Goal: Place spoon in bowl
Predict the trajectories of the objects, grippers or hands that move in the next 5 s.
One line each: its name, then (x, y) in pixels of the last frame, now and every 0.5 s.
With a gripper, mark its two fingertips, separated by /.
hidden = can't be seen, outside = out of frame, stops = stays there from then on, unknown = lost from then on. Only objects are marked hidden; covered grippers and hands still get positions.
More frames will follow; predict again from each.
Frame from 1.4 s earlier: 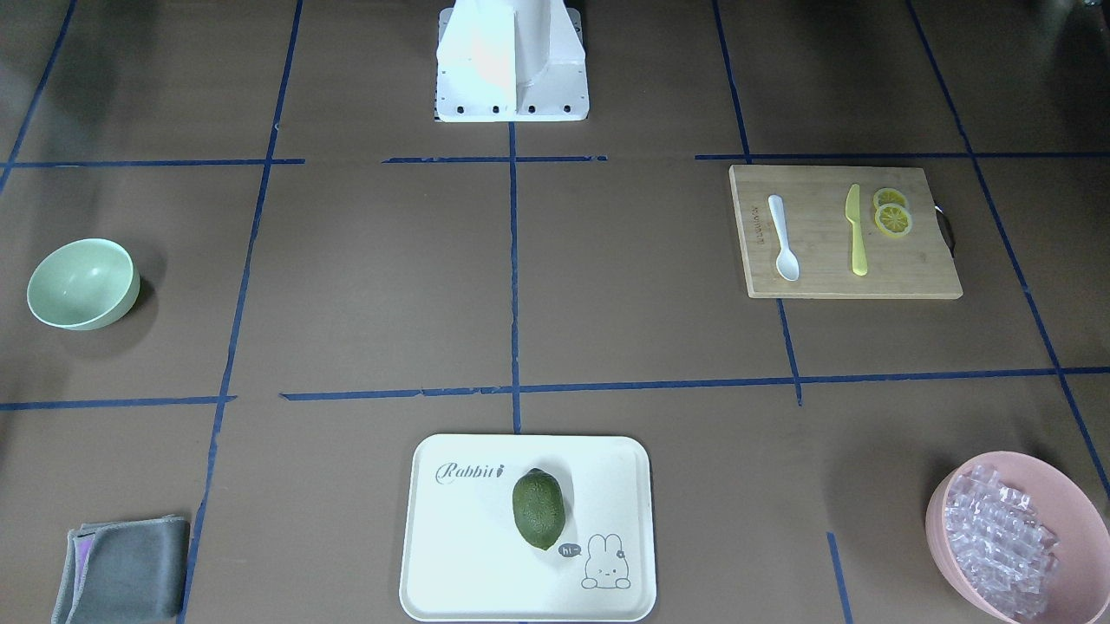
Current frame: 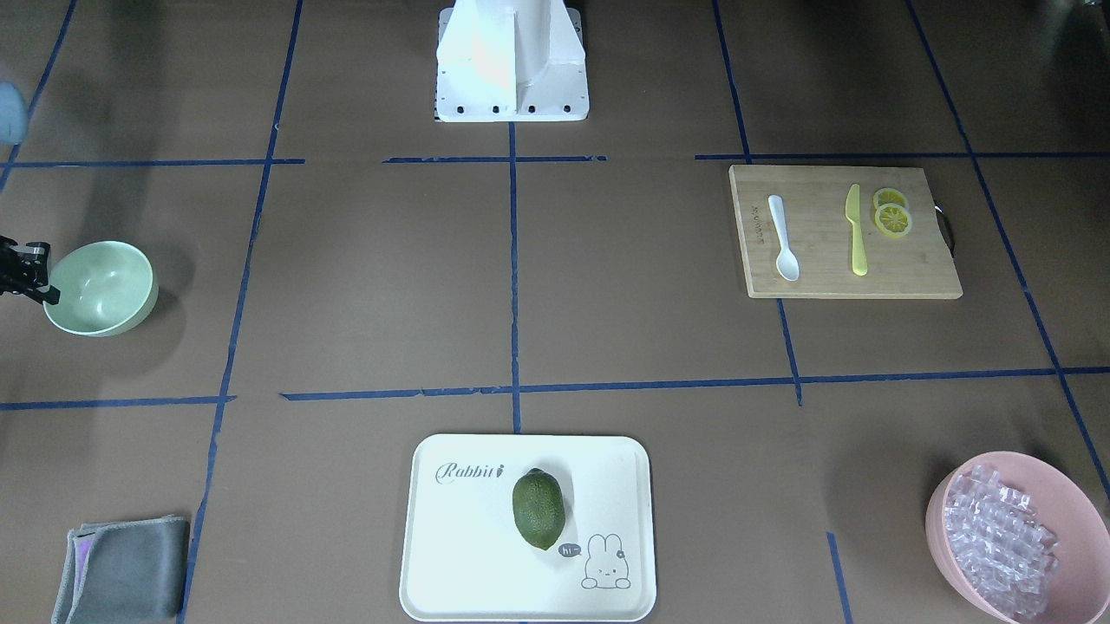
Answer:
light green bowl: (101, 288) (230, 276) (360, 265) (448, 257) (473, 252) (499, 248) (512, 246) stops
robot's left gripper: outside outside outside outside outside outside outside outside/(1091, 260) outside/(1076, 261) (1088, 276)/(1022, 261) (982, 246)/(920, 236)
robot's right gripper: (25, 288)/(22, 288) (128, 286)/(126, 287) (307, 274)/(304, 274) (422, 241)/(419, 241) (444, 242)/(441, 241) (456, 242)/(453, 242) (479, 239)/(455, 237) (395, 247)/(325, 247) (104, 260)/(8, 277) outside outside

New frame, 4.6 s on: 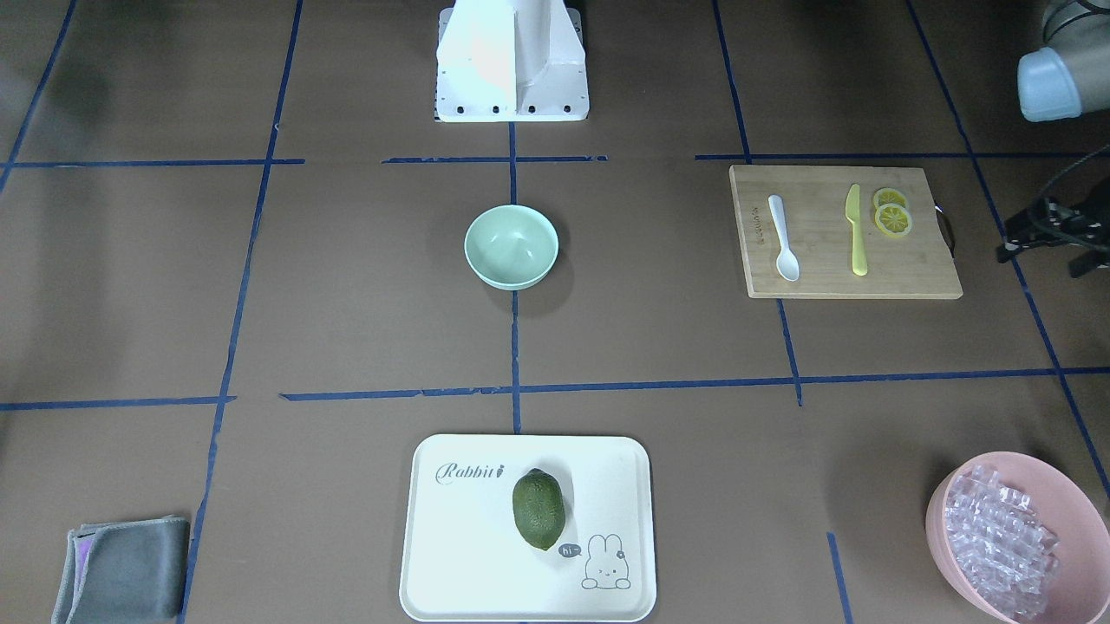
white plastic spoon: (784, 239) (784, 239) (784, 239) (784, 239) (784, 239) (784, 239) (784, 239) (779, 236) (774, 232) (710, 229) (629, 227)
robot's left gripper: (1066, 273)/(1001, 259) (957, 242)/(895, 234) (854, 239)/(797, 235) (827, 244)/(775, 240) (810, 251)/(769, 247) (801, 250)/(769, 247) (797, 250)/(770, 247) (787, 249)/(778, 248) (770, 239)/(762, 238) (701, 233)/(692, 232) (588, 222)/(578, 220)

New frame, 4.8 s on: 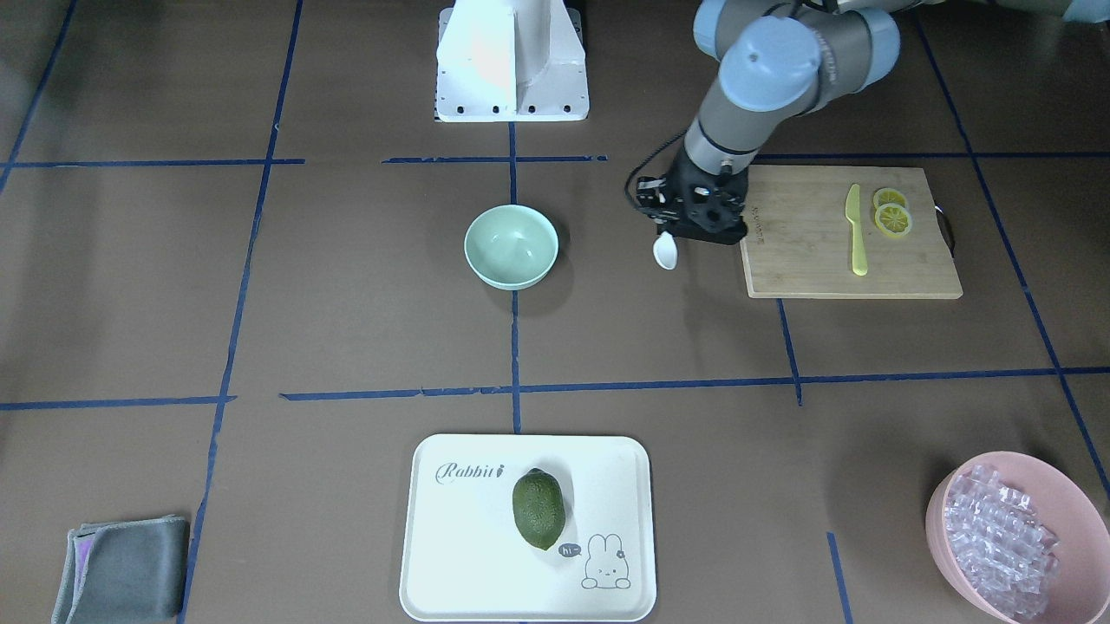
white plastic spoon: (663, 227) (594, 227) (526, 227) (506, 228) stops
robot's left gripper: (646, 226)/(636, 225) (548, 220)/(538, 219) (509, 226)/(500, 225) (516, 229)/(493, 227) (555, 235)/(493, 231) (697, 254)/(634, 243) (939, 253)/(873, 233) outside/(1090, 191) outside outside outside

